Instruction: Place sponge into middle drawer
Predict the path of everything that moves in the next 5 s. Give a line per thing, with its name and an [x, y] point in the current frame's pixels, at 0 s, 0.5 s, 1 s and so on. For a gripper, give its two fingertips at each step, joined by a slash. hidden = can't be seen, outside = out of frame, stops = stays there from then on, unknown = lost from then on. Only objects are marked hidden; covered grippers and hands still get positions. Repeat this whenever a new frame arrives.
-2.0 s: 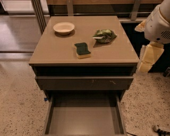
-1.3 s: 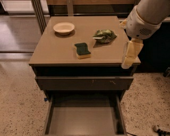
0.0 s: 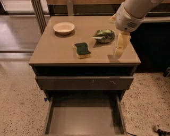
robot gripper: [116, 58]/[109, 20] [107, 59]/[99, 22] [98, 61]/[89, 24] [97, 59]/[88, 25] [95, 57]/[86, 26] [93, 56]/[84, 27] [90, 58]/[82, 29] [88, 60]/[79, 31] [87, 61]/[78, 33] [87, 61]/[77, 35] [86, 62]/[76, 36]

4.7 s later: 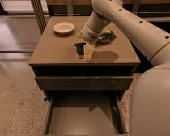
green and yellow sponge: [82, 50] [82, 50] [82, 50] [82, 50] [83, 52] [83, 52] [83, 52] [82, 52] [82, 52] [80, 53] [79, 55]
robot gripper: [87, 62]/[77, 36] [86, 62]/[76, 36] [84, 62]/[75, 36] [83, 62]/[74, 40] [82, 62]/[74, 44] [82, 61]/[74, 44] [82, 60]/[74, 45] [82, 60]/[74, 45] [82, 61]/[73, 44] [80, 63]/[70, 45] [79, 66]/[69, 47]

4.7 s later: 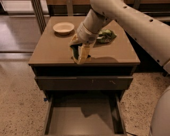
green and yellow sponge: [80, 53] [79, 57] [77, 60] [76, 64] [75, 69] [74, 75] [74, 82] [75, 86] [76, 91] [77, 95] [77, 99]
robot gripper: [79, 63]/[70, 45] [78, 68]/[68, 48] [77, 72]/[67, 52] [76, 76]/[66, 55] [74, 81]/[64, 59] [74, 88]/[63, 66] [76, 95]/[62, 73] [77, 99]/[63, 78] [79, 103]/[65, 83] [79, 106]/[66, 87] [79, 110]/[66, 91]

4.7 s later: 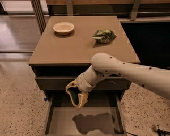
green and yellow sponge: [77, 96] [77, 100] [78, 103] [80, 105] [80, 109] [81, 112] [81, 114] [81, 117] [82, 119] [82, 121] [82, 122]
robot gripper: [79, 107]/[66, 89] [79, 112]/[67, 93] [79, 114]/[68, 95] [80, 116]/[70, 97] [80, 120]/[72, 100] [80, 123]/[72, 104] [80, 125]/[73, 106] [80, 127]/[74, 108] [81, 129]/[75, 110] [81, 131]/[76, 112] [81, 132]/[76, 113]

